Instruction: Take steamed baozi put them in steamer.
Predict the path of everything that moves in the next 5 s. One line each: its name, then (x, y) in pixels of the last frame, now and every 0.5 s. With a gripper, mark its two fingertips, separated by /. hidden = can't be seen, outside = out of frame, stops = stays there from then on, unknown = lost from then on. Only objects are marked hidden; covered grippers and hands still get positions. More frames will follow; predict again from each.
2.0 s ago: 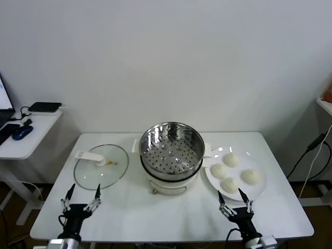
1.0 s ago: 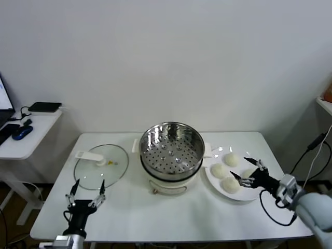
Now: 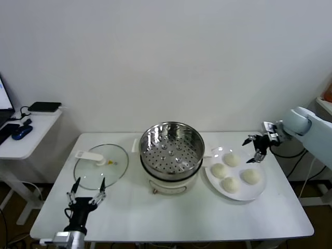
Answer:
white baozi: (232, 160) (232, 160) (232, 160) (232, 160) (232, 160) (231, 159) (233, 152) (223, 130) (192, 120) (173, 131) (173, 136)
robot's left gripper: (80, 175)/(104, 175) (78, 175)/(102, 175) (77, 176)/(101, 176) (76, 177)/(100, 177) (76, 178)/(100, 178) (76, 179)/(100, 178) (75, 179)/(99, 178) (75, 179)/(99, 178) (75, 178)/(99, 178) stops
robot's right gripper: (243, 143)/(247, 160) (239, 146)/(245, 162) (237, 149)/(244, 165) (232, 150)/(238, 165) (231, 151)/(236, 165) (231, 152)/(235, 164) (230, 142)/(236, 154) (212, 118)/(223, 129) (180, 117)/(194, 124) (166, 127)/(181, 132) (166, 133)/(180, 136)

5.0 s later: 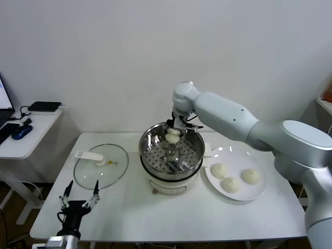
robot's right gripper: (166, 133)/(180, 136) (166, 135)/(180, 139) (167, 133)/(184, 137) (183, 122)/(200, 132) (220, 125)/(229, 143) (229, 142)/(234, 159) (224, 153)/(228, 169) (220, 158)/(223, 174) (218, 161)/(221, 177) stops

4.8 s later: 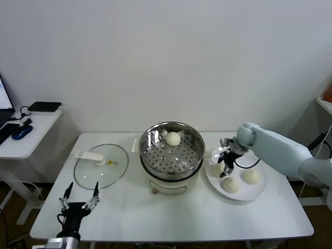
white baozi: (219, 171) (221, 163) (222, 152) (212, 132) (182, 133) (163, 142) (157, 149) (156, 152) stops
robot's left gripper: (72, 180)/(97, 179) (73, 181)/(97, 181) (73, 179)/(98, 179) (75, 177)/(100, 177) (75, 176)/(100, 176) (74, 176)/(99, 176) (75, 177)/(99, 177) (75, 177)/(100, 178) (76, 178)/(100, 178) (78, 176)/(102, 177) (79, 177)/(103, 178)
robot's right gripper: (219, 163)/(221, 176) (220, 159)/(222, 172) (222, 143)/(225, 157) (209, 124)/(212, 138) (178, 122)/(182, 137) (159, 137)/(163, 150) (156, 142)/(159, 156) (154, 142)/(158, 158) (163, 135)/(169, 151) (205, 132)/(213, 150) (234, 154)/(244, 173)

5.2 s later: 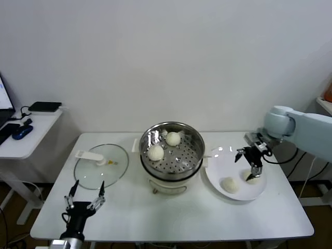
white baozi: (230, 185) (230, 185) (230, 185) (231, 185) (231, 184) (233, 181) (233, 164) (216, 144) (193, 138) (183, 149) (172, 161)
robot's right gripper: (237, 162)/(247, 180) (234, 170)/(243, 187) (229, 174)/(237, 191) (227, 175)/(235, 192) (227, 176)/(235, 192) (230, 174)/(237, 189) (228, 156)/(239, 170) (208, 137)/(225, 147) (180, 132)/(198, 137) (163, 149)/(181, 152) (160, 159)/(178, 162)

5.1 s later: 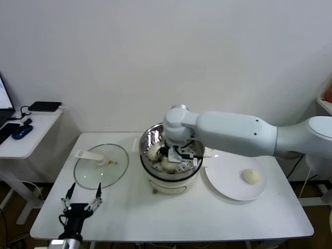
white baozi: (251, 176) (251, 176) (251, 176) (251, 176) (251, 176) (251, 176) (251, 176) (251, 176) (250, 176) (250, 173) (247, 161)
robot's left gripper: (75, 180)/(100, 180) (73, 179)/(98, 179) (74, 179)/(99, 179) (76, 178)/(101, 178) (80, 173)/(104, 174) (81, 172)/(106, 173) (80, 173)/(105, 174) stops
robot's right gripper: (160, 160)/(178, 163) (160, 163)/(179, 166) (159, 159)/(179, 162) (169, 149)/(190, 155) (205, 134)/(220, 150) (239, 139)/(247, 157) (251, 156)/(259, 173) (252, 164)/(259, 180) (249, 166)/(256, 183) (249, 168)/(255, 182) (250, 165)/(255, 178)

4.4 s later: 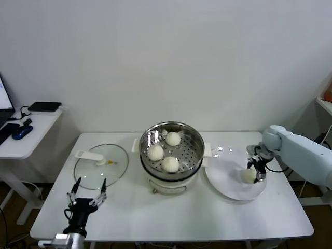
white baozi: (250, 176) (247, 163) (245, 151) (215, 131) (189, 129) (188, 142) (189, 147) (188, 151) stops
robot's right gripper: (249, 167)/(255, 182) (250, 167)/(255, 180) (245, 146)/(249, 160) (220, 120)/(223, 133) (190, 121)/(194, 135) (188, 134)/(191, 147) (189, 140)/(192, 153) (188, 143)/(192, 156) (187, 141)/(192, 157) (187, 136)/(192, 153) (197, 121)/(201, 139)

